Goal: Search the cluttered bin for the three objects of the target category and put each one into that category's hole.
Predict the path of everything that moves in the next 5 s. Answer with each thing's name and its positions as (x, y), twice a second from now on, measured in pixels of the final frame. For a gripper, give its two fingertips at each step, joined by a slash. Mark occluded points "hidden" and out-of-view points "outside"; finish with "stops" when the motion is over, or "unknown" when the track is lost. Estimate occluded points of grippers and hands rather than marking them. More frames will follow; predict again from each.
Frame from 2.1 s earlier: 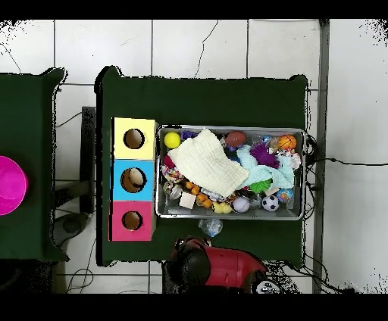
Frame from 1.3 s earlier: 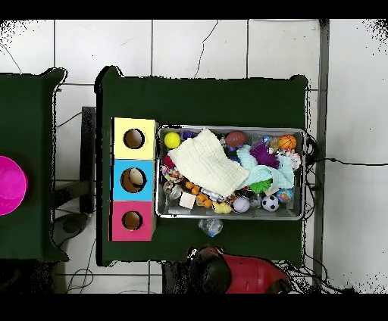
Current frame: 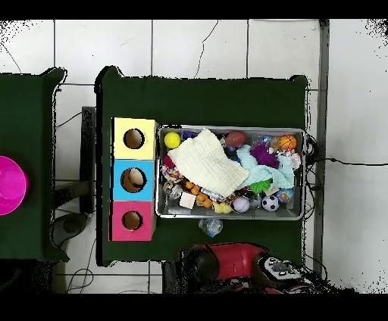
gripper: (190, 252)/(200, 248) (188, 252)/(199, 249) (189, 247)/(199, 244) (192, 240)/(202, 236) (200, 237)/(211, 234) (202, 237)/(213, 234) (200, 240)/(211, 237) (201, 241)/(211, 238) stops

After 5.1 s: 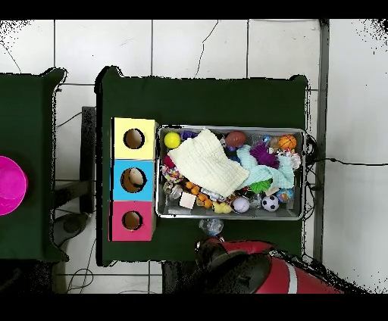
gripper: (204, 241)/(214, 238) (204, 241)/(214, 238) (204, 241)/(214, 238) (207, 243)/(216, 241) (212, 242)/(212, 242) (213, 241)/(213, 241) (213, 240)/(213, 240) (213, 238)/(213, 238) stops

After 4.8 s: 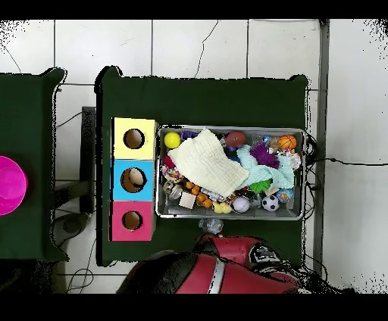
gripper: (213, 237)/(213, 237) (215, 234)/(215, 234) (218, 234)/(218, 234) (219, 231)/(219, 231) (220, 228)/(220, 228) (214, 229)/(214, 229) (204, 232)/(204, 232) (198, 233)/(198, 233) stops

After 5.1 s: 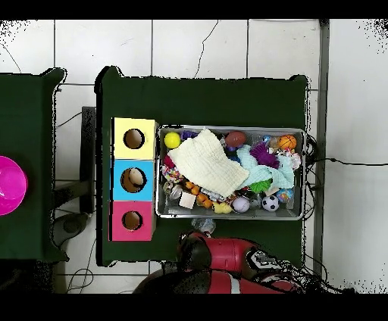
gripper: (197, 234)/(197, 234) (196, 234)/(196, 234) (195, 236)/(195, 236) (194, 237)/(194, 237) (195, 236)/(195, 236) (189, 237)/(200, 236) (188, 237)/(199, 236) (191, 237)/(202, 236) (200, 240)/(211, 239) (199, 242)/(209, 241) (196, 243)/(206, 241)

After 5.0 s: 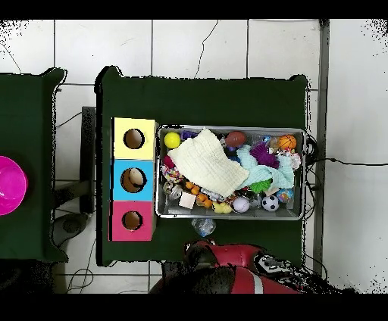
gripper: (196, 243)/(206, 241) (196, 243)/(206, 241) (198, 242)/(209, 240) (202, 237)/(213, 236) (205, 226)/(216, 225) (205, 227)/(215, 225) (199, 232)/(209, 230) (197, 234)/(207, 232) (197, 235)/(207, 232) (200, 234)/(205, 233) (203, 234)/(203, 234)

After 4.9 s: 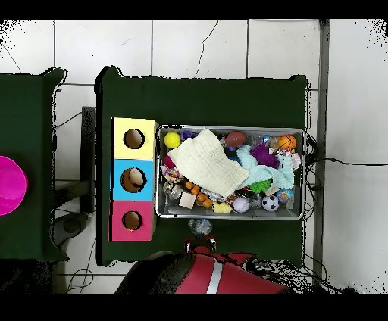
gripper: (203, 234)/(203, 234) (203, 234)/(203, 234) (203, 232)/(203, 232) (204, 232)/(204, 232) (204, 231)/(204, 231) (203, 233)/(203, 233) (202, 234)/(202, 234) (196, 236)/(207, 234) (192, 238)/(203, 236) (192, 240)/(202, 237) (194, 235)/(204, 233)

